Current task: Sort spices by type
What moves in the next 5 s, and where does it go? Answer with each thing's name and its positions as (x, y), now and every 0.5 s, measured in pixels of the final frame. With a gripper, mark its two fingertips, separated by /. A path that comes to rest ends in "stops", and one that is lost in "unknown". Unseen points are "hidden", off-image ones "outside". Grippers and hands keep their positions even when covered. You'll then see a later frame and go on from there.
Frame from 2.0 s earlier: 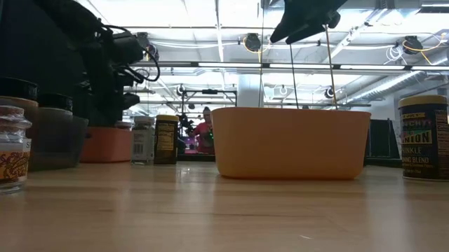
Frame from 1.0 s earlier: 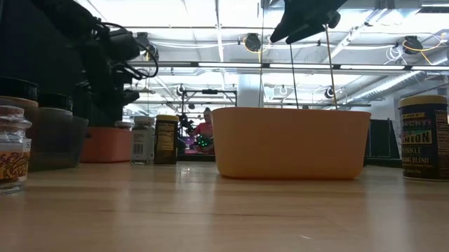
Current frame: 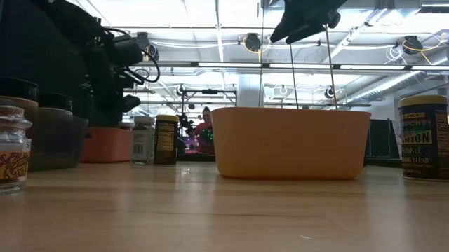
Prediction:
robot's left gripper: (113, 123)/(113, 123) (125, 107)/(125, 107) (142, 98)/(142, 98) (152, 88)/(152, 88) (153, 85)/(153, 85) (153, 85)/(153, 85) (153, 85)/(153, 85) (153, 84)/(153, 84) (153, 84)/(153, 84) (170, 75)/(171, 75) (172, 97)/(176, 95)
robot's right gripper: (272, 41)/(287, 43) (272, 45)/(287, 45) (272, 50)/(285, 50) (273, 51)/(286, 51) (274, 50)/(287, 51) (278, 48)/(286, 44) (280, 47)/(289, 42) (282, 48)/(293, 47) (282, 49)/(293, 49) (282, 49)/(291, 50) (282, 52)/(291, 52)

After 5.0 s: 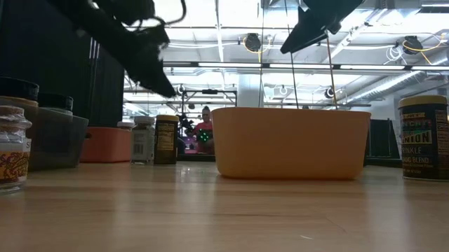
dark spice bottle with yellow lid: (166, 140) (166, 140) (164, 140) (165, 139) (166, 138) (169, 134) (205, 87) (232, 71) (240, 97) (240, 116) (239, 122)
robot's left gripper: (172, 97)/(176, 95) (172, 113)/(175, 115) (167, 120)/(169, 122) (174, 129)/(175, 132) (172, 128)/(173, 130) (177, 121)/(177, 124) (207, 72)/(211, 70) (237, 60)/(242, 61) (239, 86)/(244, 86) (239, 101)/(246, 102) (239, 103)/(246, 104)
robot's right gripper: (282, 52)/(291, 52) (282, 53)/(290, 52) (282, 53)/(290, 53) (282, 53)/(290, 52) (282, 53)/(290, 52) (282, 52)/(290, 52) (291, 60)/(297, 59) (310, 50)/(318, 53) (319, 49)/(324, 53) stops

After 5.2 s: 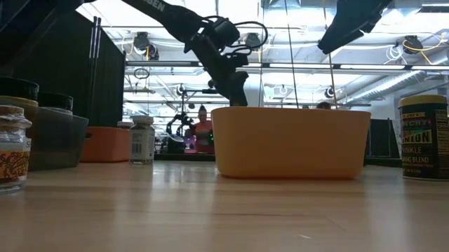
robot's left gripper: (237, 104)/(244, 106) (234, 106)/(241, 108) (234, 114)/(242, 116) (234, 128)/(242, 131) (234, 128)/(242, 130) (236, 122)/(245, 126) (237, 100)/(246, 104) (227, 67)/(235, 66) (171, 52)/(174, 46) (160, 58)/(159, 60) (141, 71)/(131, 53)
robot's right gripper: (319, 49)/(324, 53) (319, 49)/(324, 53) (319, 49)/(324, 53) (319, 49)/(324, 53) (319, 49)/(324, 53) (319, 49)/(324, 53) (319, 49)/(324, 53) (330, 66)/(338, 69) (321, 60)/(332, 67) stops

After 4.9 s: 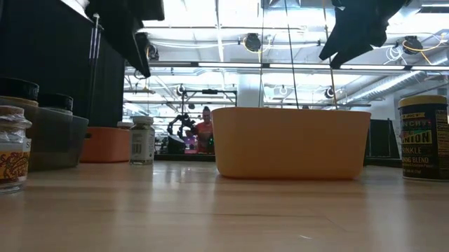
onion seasoning jar with yellow lid: (425, 138) (425, 138) (425, 138) (425, 138) (425, 138) (425, 138) (426, 122) (426, 105) (418, 90) (352, 90) (287, 91)
robot's left gripper: (148, 77)/(140, 71) (119, 61)/(103, 37) (125, 65)/(112, 54) (140, 59)/(136, 58) (145, 53)/(144, 57) (145, 53)/(143, 57) (146, 53)/(144, 56) (146, 53)/(144, 57) (159, 44)/(158, 46) (163, 40)/(169, 48) (143, 51)/(147, 63)
robot's right gripper: (321, 59)/(331, 66) (321, 59)/(332, 68) (368, 71)/(380, 86) (416, 64)/(444, 71) (409, 79)/(444, 85) (403, 91)/(437, 93) (403, 122)/(438, 126) (416, 126)/(437, 127) (403, 72)/(418, 72) (317, 63)/(324, 66) (287, 78)/(287, 80)

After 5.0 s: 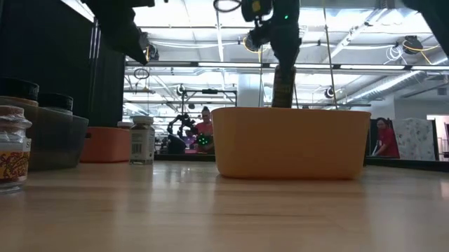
onion seasoning jar with yellow lid: (283, 91) (280, 107) (277, 109) (277, 119) hidden hidden hidden hidden hidden hidden hidden
robot's left gripper: (142, 51)/(146, 63) (138, 52)/(142, 64) (138, 52)/(142, 64) (138, 52)/(142, 64) (138, 52)/(142, 64) (138, 52)/(142, 64) (138, 52)/(143, 64) (138, 52)/(143, 64) (139, 53)/(143, 65) (145, 62)/(150, 67) (154, 57)/(159, 58)
robot's right gripper: (286, 80)/(287, 81) (282, 96)/(284, 96) (278, 97)/(281, 98) (277, 108)/(280, 109) (277, 118)/(280, 118) (274, 120)/(278, 121) (275, 130)/(279, 131) (275, 133)/(281, 134) (272, 106)/(279, 107) (268, 32)/(274, 40) (336, 18)/(340, 46)

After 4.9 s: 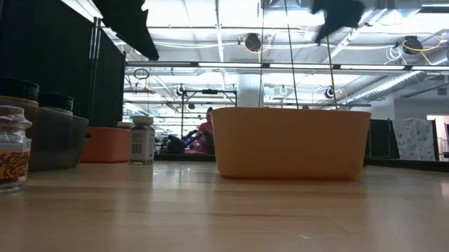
robot's left gripper: (153, 58)/(158, 59) (155, 56)/(160, 57) (157, 52)/(160, 58) (161, 50)/(162, 57) (173, 46)/(175, 53) (186, 45)/(179, 40) (209, 31)/(196, 24) (209, 32)/(196, 25) (209, 31)/(197, 24) (209, 31)/(197, 24) (231, 21)/(215, 7)
robot's right gripper: (312, 16)/(316, 41) (448, 14)/outside outside outside outside outside outside outside outside outside outside

